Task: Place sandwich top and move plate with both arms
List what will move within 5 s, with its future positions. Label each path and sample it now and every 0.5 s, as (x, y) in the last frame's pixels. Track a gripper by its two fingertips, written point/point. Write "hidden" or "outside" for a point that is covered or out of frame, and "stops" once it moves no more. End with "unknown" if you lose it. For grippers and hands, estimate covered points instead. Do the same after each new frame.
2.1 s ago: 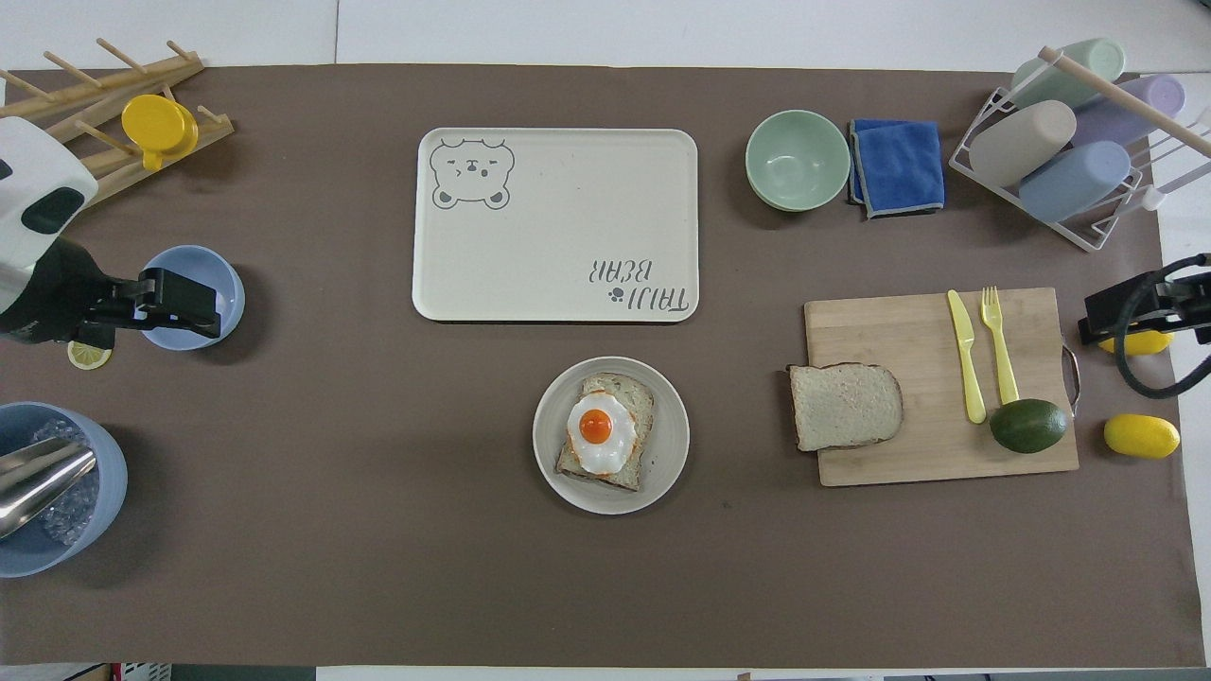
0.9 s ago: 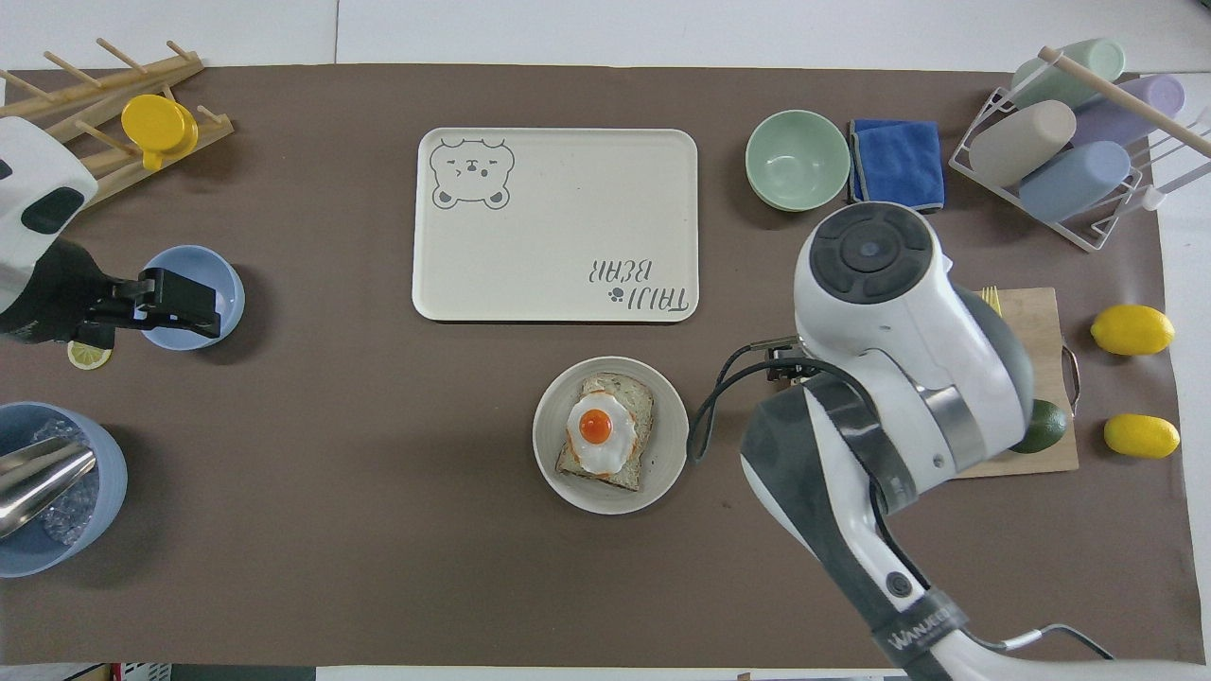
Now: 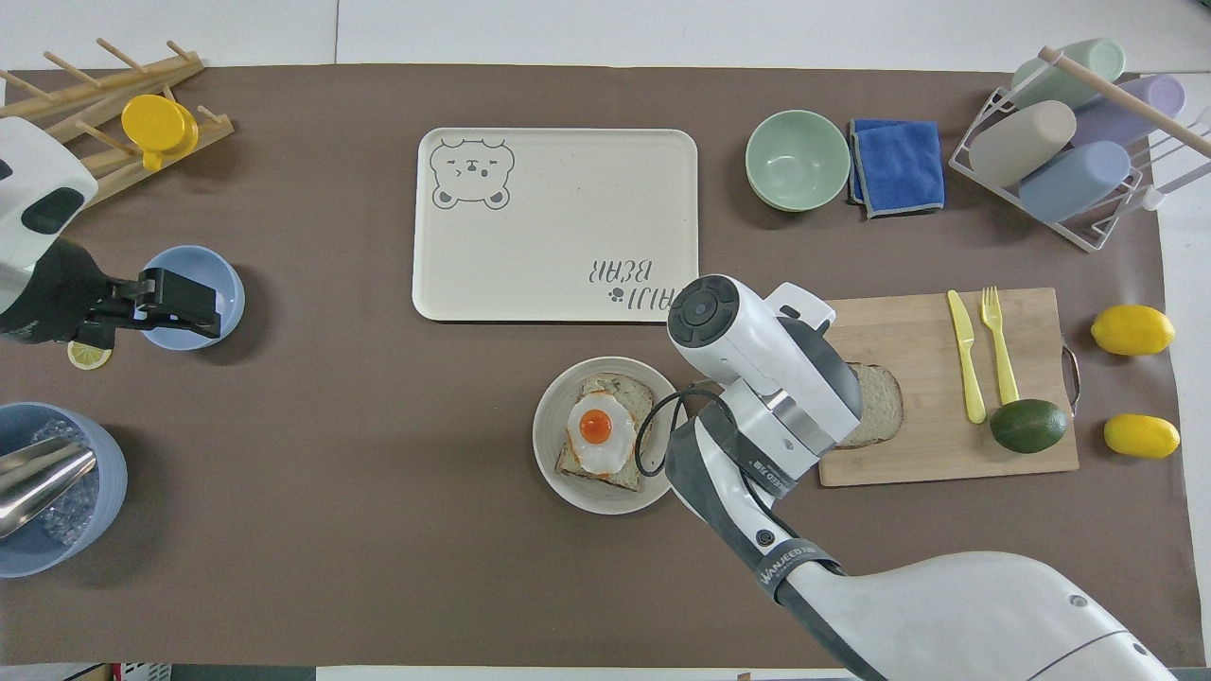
plain bread slice: (846, 405) (842, 404) (783, 392) (680, 410) (621, 428) (613, 439) stops
robot's left gripper: (210, 323)/(109, 335) (210, 323)/(109, 335) (210, 323)/(109, 335) (210, 323)/(109, 335) (210, 323)/(109, 335) (210, 323)/(109, 335) (208, 323)/(108, 336) (307, 334)/(218, 343) (478, 401)/(408, 404) (524, 414)/(459, 421) (541, 427)/(491, 430)
robot's right gripper: (835, 395)/(769, 405) (834, 405)/(792, 412) (768, 393)/(759, 395) (623, 433)/(617, 435) (597, 437)/(592, 439) (569, 451)/(559, 453) (639, 396)/(575, 400) (902, 314)/(810, 309) (1114, 337)/(999, 326) (1140, 339)/(1032, 333) (1155, 344)/(1049, 343)

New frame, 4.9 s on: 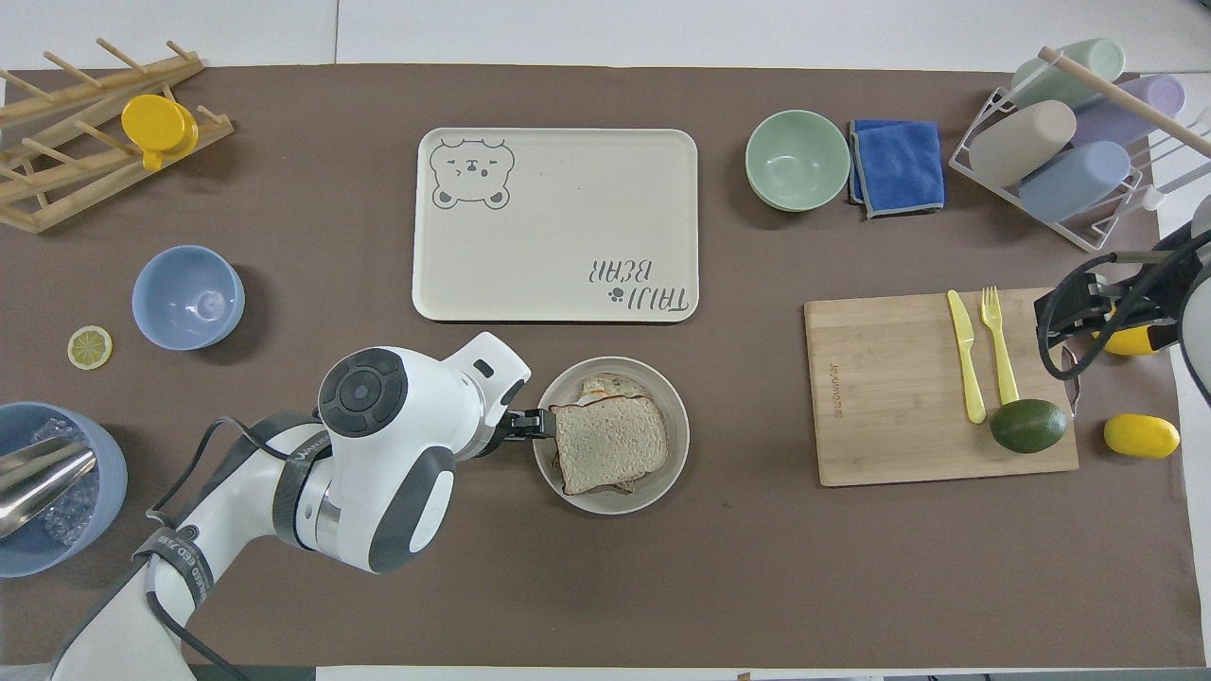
plain bread slice: (609, 443) (608, 443) (604, 443) (595, 419) (574, 350) (543, 275) (533, 209) (535, 208) stops
round white plate: (611, 435) (611, 435) (607, 435) (596, 412) (573, 344) (541, 270) (529, 205) stops
bread slice with fried egg: (605, 433) (605, 433) (602, 433) (592, 411) (569, 344) (538, 270) (527, 207) stops
robot's left gripper: (544, 426)/(487, 430) (545, 434)/(508, 437) (535, 434)/(532, 435) (535, 431)/(533, 431) (500, 363)/(497, 364) (461, 268)/(459, 268) (457, 217)/(455, 218) (463, 218)/(456, 221) (445, 189)/(394, 212) (303, 173)/(232, 197) (195, 240)/(100, 262)
robot's right gripper: (1152, 344)/(1047, 343) (1162, 324)/(1056, 324) (1178, 323)/(1072, 323) (1185, 323)/(1079, 321) (1188, 323)/(1081, 321) (1190, 323)/(1082, 321) (1189, 323)/(1082, 321) (1190, 323)/(1083, 321) (1190, 323)/(1083, 321) (1190, 323)/(1083, 321) (1179, 322)/(1071, 322)

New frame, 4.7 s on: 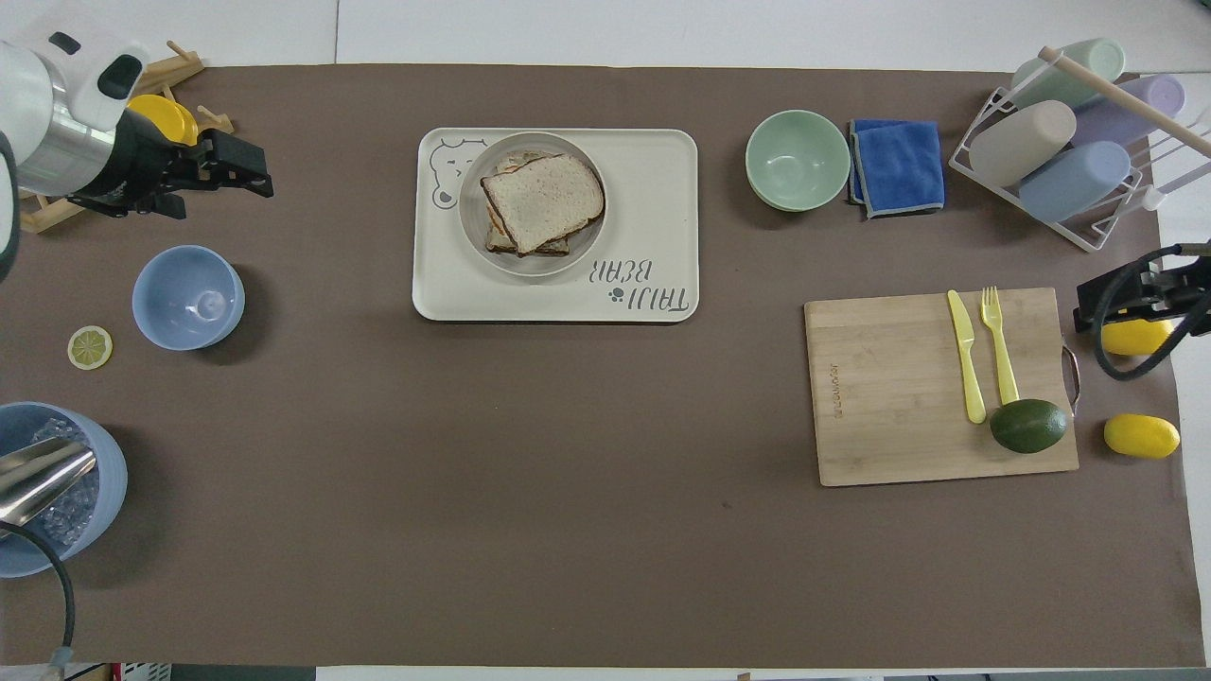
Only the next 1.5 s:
robot's left gripper: (261, 183)/(179, 205) (181, 275)/(81, 296) (205, 354)/(109, 367) (192, 344)/(88, 351)
robot's right gripper: (1190, 323)/(1082, 321) (1178, 324)/(1070, 325) (1146, 325)/(1038, 332) (1155, 326)/(1046, 331)

